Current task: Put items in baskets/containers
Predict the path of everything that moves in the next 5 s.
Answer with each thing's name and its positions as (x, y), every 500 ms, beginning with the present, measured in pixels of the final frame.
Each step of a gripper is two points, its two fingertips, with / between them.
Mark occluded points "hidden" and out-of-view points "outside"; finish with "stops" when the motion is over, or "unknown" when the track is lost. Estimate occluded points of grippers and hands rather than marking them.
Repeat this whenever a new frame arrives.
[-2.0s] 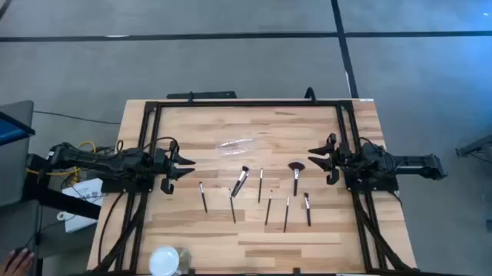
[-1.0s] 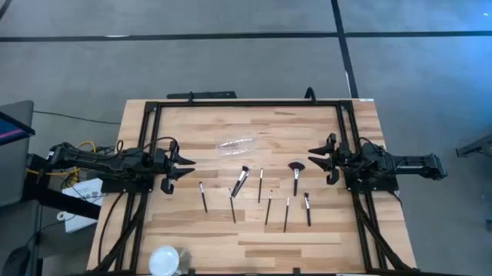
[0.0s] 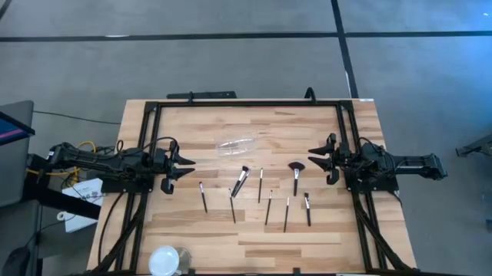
small black makeup brush: (203, 197) (203, 197) (203, 197) (203, 197) (203, 197) (203, 197) (205, 197) (209, 195) (214, 191) (219, 187) (219, 185)
robot's left gripper: (196, 164)/(195, 169) (196, 164)/(195, 169) (195, 163)/(195, 168) (190, 155)/(189, 160) (209, 175)/(207, 179) (203, 189)/(201, 193) (205, 189)/(202, 193) (210, 187)/(208, 190) (214, 185)/(213, 187) stops
robot's right gripper: (308, 157)/(308, 152) (308, 157)/(308, 152) (308, 157)/(308, 152) (308, 157)/(308, 152) (308, 157)/(308, 152) (309, 155)/(309, 149) (314, 150)/(314, 144) (313, 150)/(313, 145) (312, 152)/(311, 146) (267, 164)/(267, 158) (234, 172)/(235, 167)

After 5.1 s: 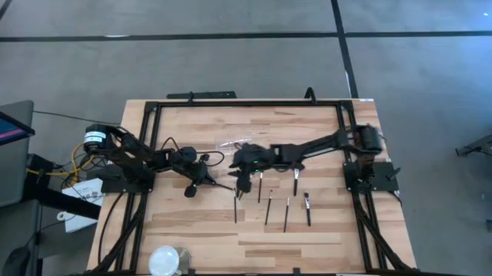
small black makeup brush: (218, 185) (218, 184) (218, 183) (219, 183) (219, 183) (219, 183) (219, 183) (220, 177) (221, 173) hidden (256, 126)
robot's left gripper: (215, 183)/(215, 184) (216, 183)/(216, 184) (217, 181)/(216, 182) (218, 183)/(218, 184) (219, 182)/(219, 183) (219, 182)/(219, 183) (218, 181)/(218, 183) (220, 173)/(219, 177) (209, 165)/(208, 170) stops
robot's right gripper: (228, 175)/(229, 169) (222, 184)/(222, 179) (219, 185)/(219, 180) (219, 185)/(220, 182) (220, 185)/(221, 182) (221, 185)/(222, 180) (221, 182)/(222, 182) (221, 178)/(221, 178) (222, 170)/(222, 169) (242, 136)/(242, 135) (250, 132)/(250, 132)

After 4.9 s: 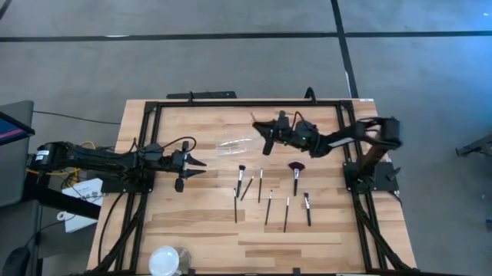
small black makeup brush: (258, 125) (250, 132) (247, 133) (245, 135) stops
robot's left gripper: (207, 166)/(206, 171) (207, 165)/(206, 170) (207, 165)/(206, 170) (207, 165)/(206, 170) (207, 167)/(206, 172) (210, 183)/(208, 188) (231, 193)/(228, 197) (236, 187)/(234, 192) (235, 190)/(232, 194) (230, 196)/(228, 200) (224, 199)/(221, 203)
robot's right gripper: (252, 127)/(253, 126) (244, 132)/(244, 131) (244, 134)/(244, 133) (240, 135)/(242, 133) (239, 144)/(241, 136) (250, 178)/(250, 169) (249, 176)/(250, 169) (249, 176)/(250, 169) (249, 176)/(250, 169) stops

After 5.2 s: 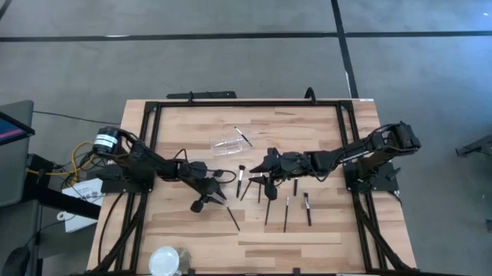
thin black makeup brush: (231, 215) (225, 217) (217, 219) (211, 220) (210, 221) (208, 218) (207, 215) (207, 215) (207, 215) (208, 214) hidden
robot's left gripper: (226, 200)/(223, 205) (230, 203)/(227, 207) (222, 203)/(219, 207) (220, 208)/(216, 211) (220, 207)/(217, 211) (223, 207)/(220, 211) (222, 195)/(220, 199) (219, 196)/(217, 200) (214, 200)/(213, 204) (213, 202)/(214, 207) (218, 200)/(218, 200)

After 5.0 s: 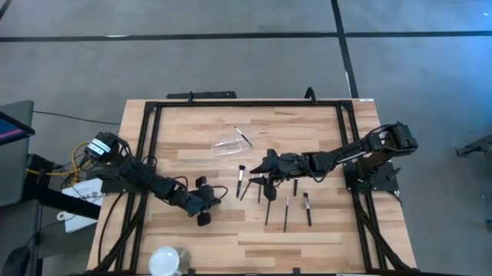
thin black makeup brush: hidden (214, 194) (212, 182) (210, 178) (210, 176) (211, 176) (216, 170) (227, 155) (235, 143) stops
robot's left gripper: (218, 200)/(218, 200) (223, 193)/(223, 194) (224, 185)/(224, 186) (219, 178)/(219, 179) (219, 177)/(219, 177) (219, 173)/(219, 174) (218, 165)/(219, 170) (215, 155)/(217, 163) (215, 156)/(217, 163) (215, 156)/(217, 163) (217, 160)/(219, 167)
robot's right gripper: (249, 180)/(250, 173) (243, 184)/(243, 178) (220, 192)/(219, 185) (209, 184)/(209, 177) (206, 179)/(207, 174) (206, 178)/(206, 177) (211, 168)/(211, 168) (231, 136)/(231, 136) (232, 142)/(233, 141) (230, 146)/(232, 143) (241, 160)/(244, 153)

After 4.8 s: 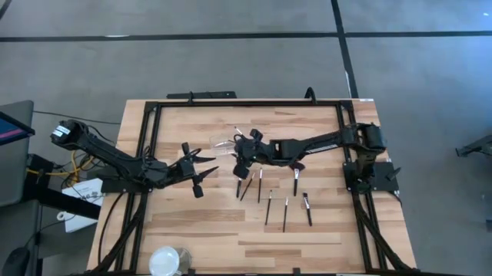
flat black makeup brush: (307, 209) (307, 209) (307, 209) (307, 209) (307, 209) (306, 208) (301, 205) (270, 195) (255, 137) (243, 132) (231, 138)
robot's left gripper: (216, 159)/(218, 166) (217, 161)/(219, 168) (217, 159)/(219, 166) (217, 154)/(219, 161) (217, 151)/(220, 158) (217, 151)/(220, 158) (219, 157)/(221, 164) (220, 157)/(221, 164) (218, 158)/(220, 165) (203, 145)/(206, 152) (212, 157)/(213, 163)
robot's right gripper: (233, 154)/(235, 148) (274, 176)/(279, 171) (323, 183)/(328, 179) (312, 198)/(317, 194) (302, 199)/(311, 193) (304, 200)/(309, 197) (297, 200)/(297, 199) (264, 155)/(265, 154) (252, 119)/(253, 119) (223, 123)/(224, 123) (216, 130)/(216, 130)

